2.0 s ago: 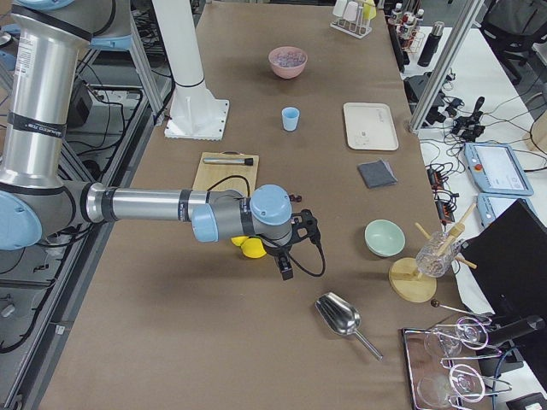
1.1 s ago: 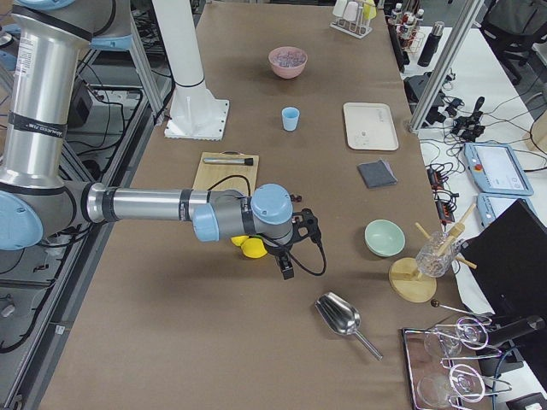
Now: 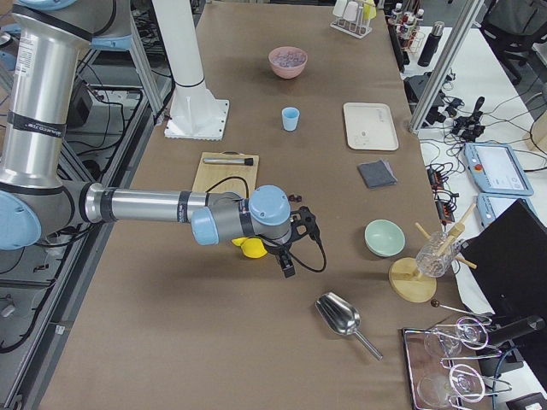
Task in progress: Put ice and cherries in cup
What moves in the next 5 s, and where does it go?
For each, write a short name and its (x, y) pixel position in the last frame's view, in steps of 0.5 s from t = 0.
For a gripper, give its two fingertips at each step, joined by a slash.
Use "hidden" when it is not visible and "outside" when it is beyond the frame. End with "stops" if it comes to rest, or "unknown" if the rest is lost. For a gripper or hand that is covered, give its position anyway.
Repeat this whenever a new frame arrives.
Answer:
robot's left gripper: outside (304, 4)/(303, 10) (296, 26)/(298, 34) (291, 47)/(293, 55) (290, 54)/(291, 60) (289, 56)/(290, 64) (287, 58)/(288, 64) (285, 60)/(286, 66) (285, 60)/(285, 63) (285, 56)/(286, 59) (292, 75)/(293, 78)
robot's right gripper: (276, 244)/(287, 271) (275, 241)/(287, 268) (274, 243)/(286, 269) (273, 244)/(285, 270) (273, 244)/(284, 270) (273, 244)/(284, 271) (273, 244)/(284, 270) (273, 243)/(284, 270) (272, 243)/(283, 269) (274, 237)/(285, 264) (276, 229)/(286, 255)

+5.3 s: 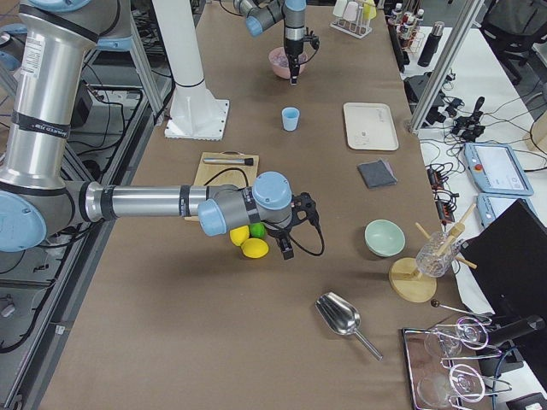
robot's left gripper: (294, 85)/(295, 88) (294, 100)/(295, 102) (296, 93)/(298, 100) (297, 64)/(297, 72) (287, 49)/(286, 57) (283, 52)/(283, 59) (284, 58)/(285, 64) (285, 62)/(285, 67) (284, 63)/(284, 68) stops

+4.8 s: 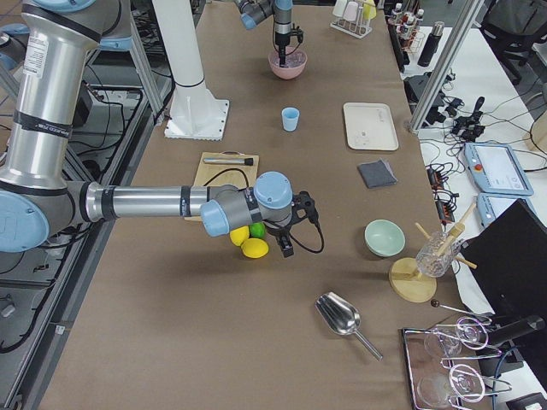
clear ice cube: (282, 66) (281, 67) (284, 66) (288, 70) (292, 96) (294, 102) (297, 108) hidden hidden hidden hidden
robot's left gripper: (282, 66)/(283, 70) (281, 67)/(281, 70) (279, 62)/(279, 64) (291, 67)/(292, 69) (294, 94)/(295, 96) (296, 108)/(297, 109) (296, 104)/(298, 108) (298, 74)/(299, 79) (293, 52)/(291, 59) (288, 51)/(286, 59) (283, 55)/(282, 63)
robot's right gripper: (275, 225)/(286, 251) (276, 225)/(286, 251) (275, 225)/(285, 251) (275, 224)/(285, 249) (274, 224)/(284, 249) (275, 222)/(285, 248) (282, 210)/(291, 235) (285, 199)/(295, 222) (283, 190)/(292, 213) stops

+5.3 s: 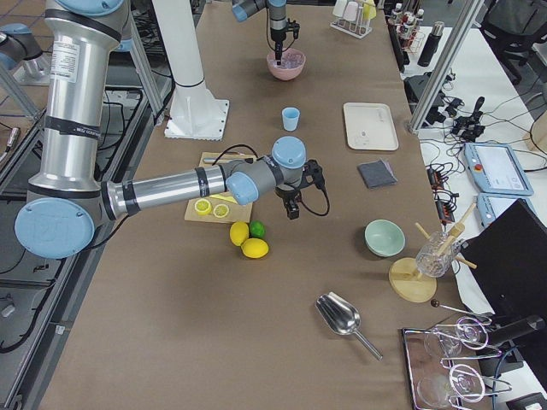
clear ice cube: (276, 64) (275, 65) (275, 65) (274, 65) (273, 65) (272, 65) (272, 64) (274, 63) (275, 61) (282, 75) (290, 94)
robot's left gripper: (281, 56)/(280, 65) (278, 59)/(277, 67) (277, 57)/(276, 66) (276, 57)/(276, 66) (273, 58)/(273, 67) (273, 59)/(273, 68) (273, 61)/(273, 68) (273, 60)/(273, 65) (274, 56)/(274, 61) (285, 63)/(285, 68) (293, 89)/(294, 93)

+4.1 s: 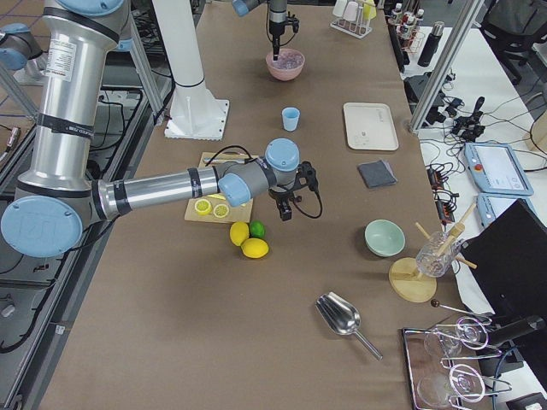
pair of dark red cherries: (295, 198) (295, 198) (295, 198) (295, 198) (295, 198) (295, 198) (295, 198) (295, 198) (295, 198) (297, 187) (297, 162)
clear ice cube: (275, 61) (284, 80) (292, 99) hidden hidden hidden hidden hidden hidden hidden hidden
robot's left gripper: (277, 55)/(277, 60) (287, 68)/(288, 72) (294, 95)/(296, 99) (295, 103)/(297, 107) (299, 88)/(303, 96) (301, 69)/(304, 75) (303, 65)/(306, 71) (303, 65)/(306, 71) (303, 65)/(306, 71) (304, 65)/(306, 70) (307, 54)/(308, 60)
robot's right gripper: (275, 193)/(283, 216) (276, 192)/(284, 216) (276, 192)/(284, 215) (276, 191)/(285, 215) (282, 179)/(289, 202) (290, 174)/(292, 194) (295, 180)/(292, 197) (295, 185)/(292, 200) (293, 191)/(291, 198) (292, 189)/(292, 189) (295, 154)/(295, 154)

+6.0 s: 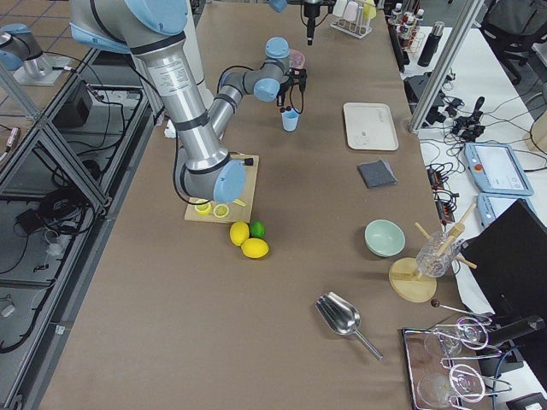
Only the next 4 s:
robot's left gripper: (313, 39)/(311, 45) (312, 39)/(310, 45) (312, 39)/(310, 45) (311, 38)/(310, 45) (312, 37)/(310, 43) (318, 16)/(315, 23) outside outside outside
robot's right gripper: (282, 106)/(282, 106) (280, 103)/(280, 103) (284, 102)/(284, 102) (287, 103)/(287, 104) (292, 99)/(291, 113) (306, 117)/(307, 135) (317, 166)/(325, 187) (311, 213)/(323, 238) (305, 232)/(317, 260)

